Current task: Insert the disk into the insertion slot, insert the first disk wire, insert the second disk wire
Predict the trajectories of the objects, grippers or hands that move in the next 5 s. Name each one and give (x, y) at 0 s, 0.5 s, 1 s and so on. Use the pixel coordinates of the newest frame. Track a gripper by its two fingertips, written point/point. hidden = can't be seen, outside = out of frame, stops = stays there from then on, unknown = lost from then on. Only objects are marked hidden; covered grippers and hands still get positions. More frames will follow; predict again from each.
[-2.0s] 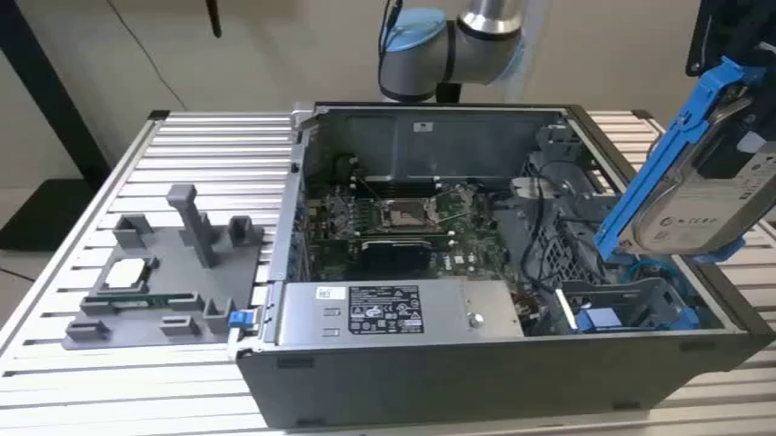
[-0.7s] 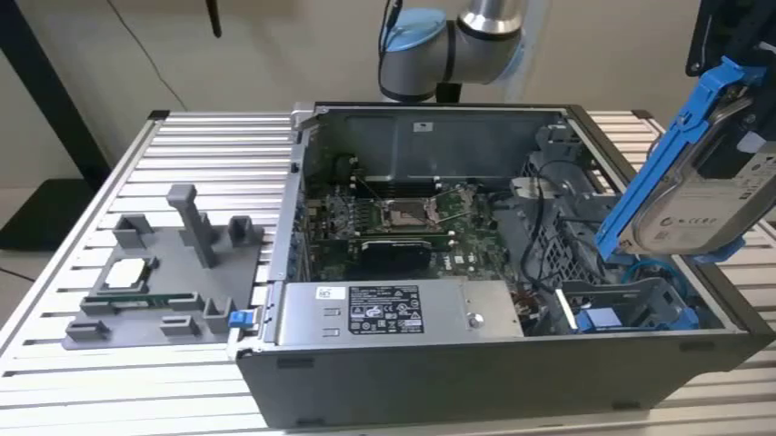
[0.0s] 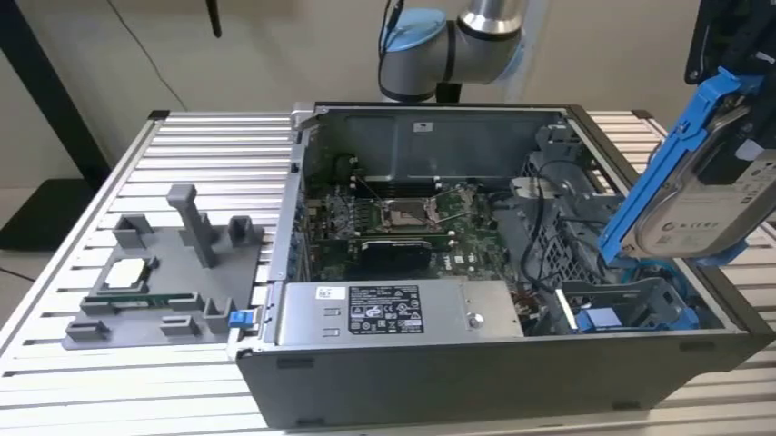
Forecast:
hard disk in blue caddy: (715, 176) (709, 183) (704, 190) (700, 196) (694, 205) (689, 211) (684, 218) (680, 224) (675, 229) (671, 234) (667, 236)
gripper: (701, 168)/(701, 168) (694, 176)/(694, 176) (688, 183)/(688, 183) (683, 190)/(683, 190) (679, 197)/(679, 197) (675, 203)/(675, 203) (670, 209)/(670, 209) (665, 216)/(665, 216) (661, 221)/(661, 221) (658, 226)/(658, 226) (654, 230)/(654, 230)

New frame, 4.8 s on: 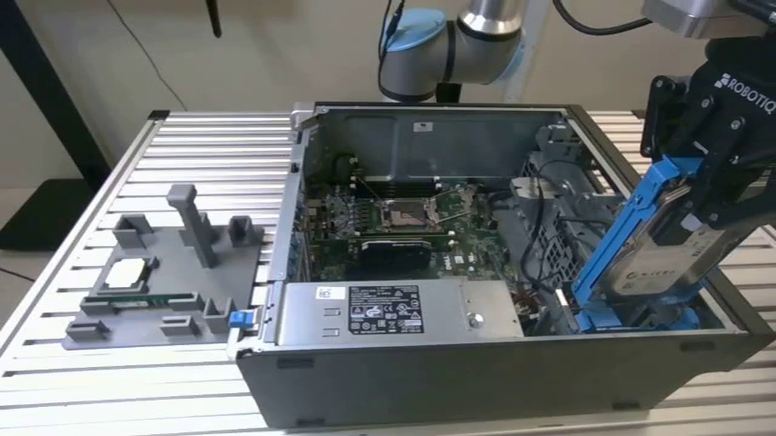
hard disk in blue caddy: (668, 236) (665, 237) (662, 238) (659, 238) (656, 239) (655, 241) (653, 243) (649, 247) (645, 252) (641, 256) (638, 258)
gripper: (656, 229)/(656, 229) (652, 230)/(652, 230) (649, 230)/(649, 230) (646, 231)/(646, 231) (644, 232)/(644, 232) (641, 233)/(641, 233) (640, 235)/(640, 235) (638, 238)/(638, 238) (633, 244)/(633, 244) (629, 249)/(629, 249) (625, 249)/(625, 249)

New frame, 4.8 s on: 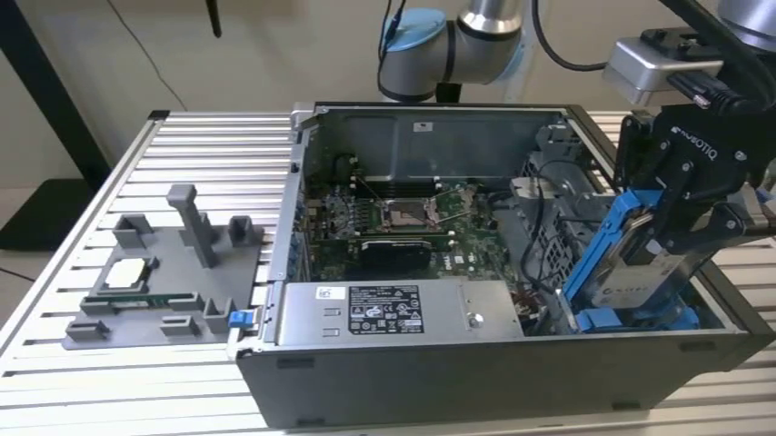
hard disk in blue caddy: (639, 258) (637, 259) (631, 269) (614, 297) (599, 322) stops
gripper: (627, 249)/(627, 249) (624, 250)/(624, 250) (624, 250)/(624, 250) (607, 206)/(661, 280) (609, 202)/(664, 276) (607, 198)/(661, 270) (607, 195)/(660, 265) (605, 192)/(656, 260) (600, 188)/(649, 254) stops

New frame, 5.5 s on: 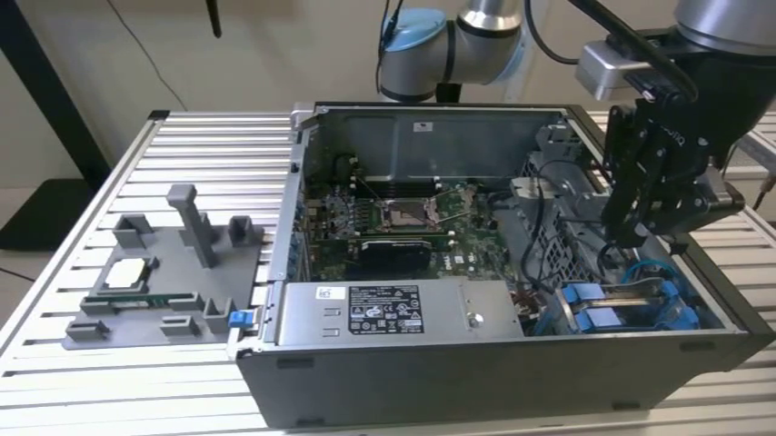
gripper: (603, 192)/(649, 258) (601, 192)/(647, 258) (601, 191)/(646, 257) (600, 190)/(645, 256) (601, 190)/(646, 256) (601, 190)/(646, 256) (602, 190)/(647, 256) (603, 190)/(649, 256) (605, 190)/(651, 256) (605, 191)/(651, 256) (621, 231)/(621, 231)

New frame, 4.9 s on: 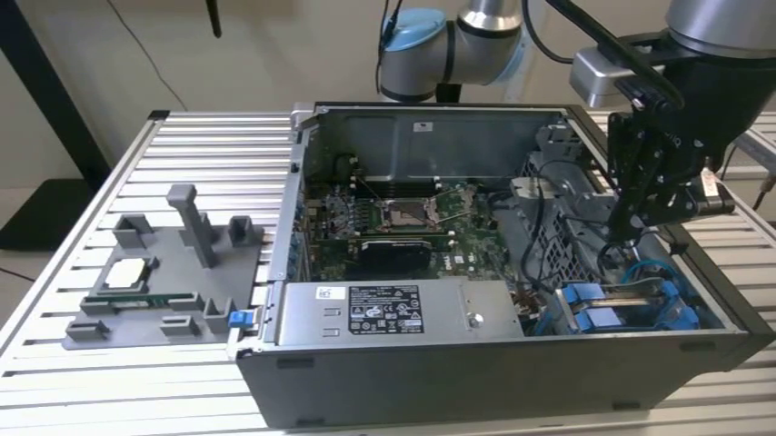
black disk cable: (587, 222) (587, 222) (587, 222) (590, 223) (593, 224) (596, 224) (599, 225) (602, 225) (605, 225) stops
gripper: (621, 231)/(621, 231) (620, 231)/(620, 231) (620, 232)/(620, 232) (624, 235)/(624, 235) (629, 240)/(629, 240) (634, 244)/(634, 244) (637, 246)/(637, 246) (640, 248)/(640, 248) (644, 249)/(644, 249) stops

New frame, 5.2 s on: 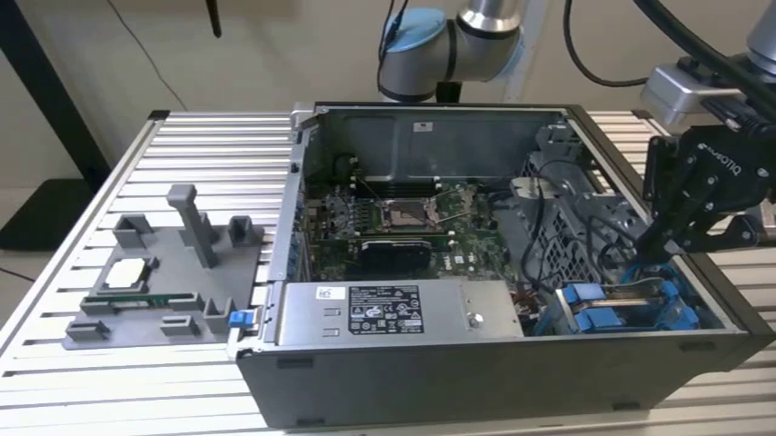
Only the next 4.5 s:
gripper: (648, 254)/(648, 254) (649, 260)/(649, 260) (649, 266)/(649, 266) (648, 268)/(648, 268) (647, 269)/(647, 269) (646, 271)/(646, 271) stops

